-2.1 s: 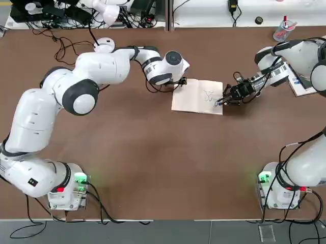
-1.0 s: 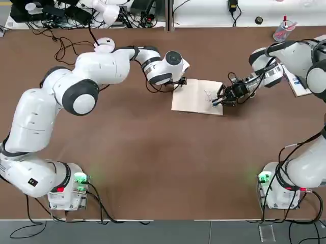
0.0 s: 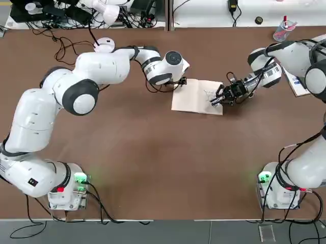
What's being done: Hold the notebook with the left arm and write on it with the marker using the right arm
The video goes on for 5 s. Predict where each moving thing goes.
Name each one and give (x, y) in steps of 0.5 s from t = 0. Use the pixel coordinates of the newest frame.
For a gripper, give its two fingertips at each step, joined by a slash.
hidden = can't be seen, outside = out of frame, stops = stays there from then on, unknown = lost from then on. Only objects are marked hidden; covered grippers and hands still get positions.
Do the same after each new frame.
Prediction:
blue and white marker: (212, 102) (212, 99) (225, 95) (246, 88) (255, 83) (257, 81) (258, 81) (259, 81) (263, 81) (267, 80) (268, 78)
left gripper: (182, 85)/(179, 85) (182, 85)/(179, 85) (182, 85)/(179, 85) (182, 85)/(179, 85) (182, 85)/(179, 85) (182, 82)/(179, 82) (181, 75)/(179, 75) (181, 68)/(178, 68) (179, 62)/(177, 62) (177, 56)/(174, 56) (171, 48)/(169, 48)
right gripper: (210, 101)/(213, 104) (211, 98)/(214, 100) (225, 93)/(227, 96) (245, 88)/(249, 89) (254, 84)/(257, 83) (256, 83)/(259, 81) (257, 83)/(260, 81) (259, 83)/(262, 81) (258, 83)/(266, 81) (259, 82)/(269, 80) (260, 81)/(271, 79)

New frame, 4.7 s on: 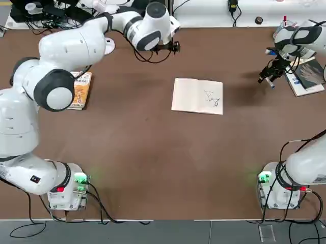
left gripper: (175, 53)/(173, 53) (168, 44)/(166, 44) (160, 35)/(157, 35) (149, 30)/(147, 30) (134, 26)/(132, 27) (120, 22)/(118, 23) (103, 21)/(100, 22) (89, 23)/(85, 24) (78, 24)/(69, 26) (68, 23)/(53, 28) (59, 22)/(38, 28)
right gripper: (259, 81)/(270, 80) (260, 80)/(272, 78) (263, 79)/(274, 76) (264, 78)/(276, 75) (266, 78)/(278, 76) (268, 71)/(281, 69) (279, 59)/(292, 55) (287, 45)/(303, 39) (290, 35)/(308, 31) (288, 28)/(308, 27) (286, 22)/(307, 23)

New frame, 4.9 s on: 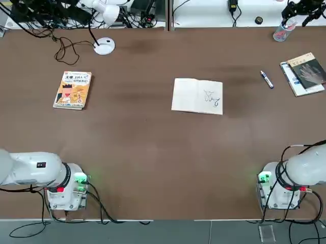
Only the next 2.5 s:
right gripper: (283, 24)/(304, 25) (295, 14)/(320, 12) (303, 6)/(324, 4) (305, 4)/(325, 3) (303, 7)/(325, 6) (300, 11)/(325, 10)

